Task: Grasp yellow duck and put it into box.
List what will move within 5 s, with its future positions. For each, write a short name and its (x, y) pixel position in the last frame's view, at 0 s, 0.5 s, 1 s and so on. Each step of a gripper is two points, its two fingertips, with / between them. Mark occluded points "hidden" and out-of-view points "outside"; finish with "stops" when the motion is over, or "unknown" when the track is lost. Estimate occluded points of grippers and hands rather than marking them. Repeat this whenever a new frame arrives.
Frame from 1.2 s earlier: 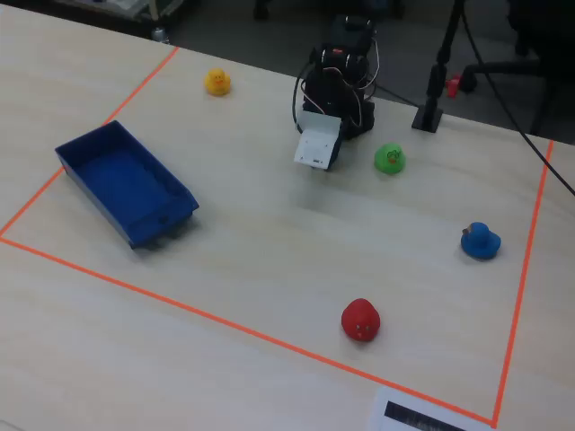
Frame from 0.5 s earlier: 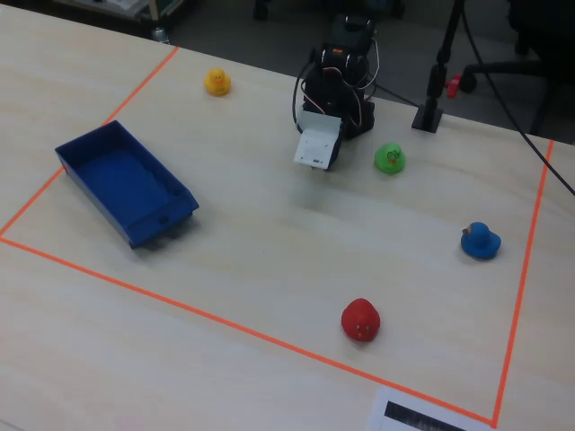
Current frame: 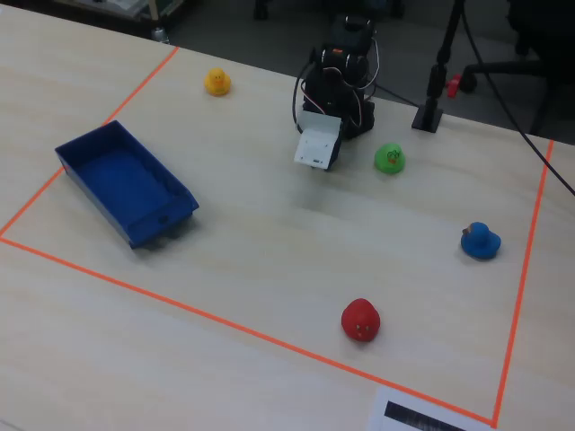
yellow rubber duck: (217, 82) (217, 82) (217, 82) (217, 82) (217, 82) (217, 82) (217, 82) (217, 82) (218, 82) (217, 78) (196, 59)
black robot gripper: (317, 170)/(313, 169) (317, 170)/(313, 169) (316, 169)/(312, 169) (284, 150)/(276, 147) (239, 122)/(227, 115) outside (226, 48)/(252, 30) (209, 69)/(235, 51) (202, 87)/(227, 68) (208, 88)/(227, 71) (192, 69)/(203, 55)

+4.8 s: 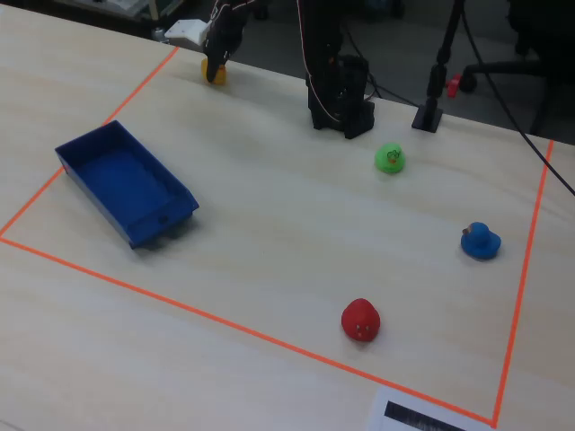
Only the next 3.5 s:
yellow rubber duck: (214, 72) (168, 39) (144, 88) (126, 151) (125, 175) (124, 199) (124, 204) (124, 204)
black robot gripper: (210, 83)/(221, 68) (165, 48)/(175, 36) (143, 100)/(155, 84) (124, 147)/(140, 129) (115, 130)/(143, 110) (107, 114)/(146, 92) (190, 133)/(213, 120) (296, 162)/(296, 159)

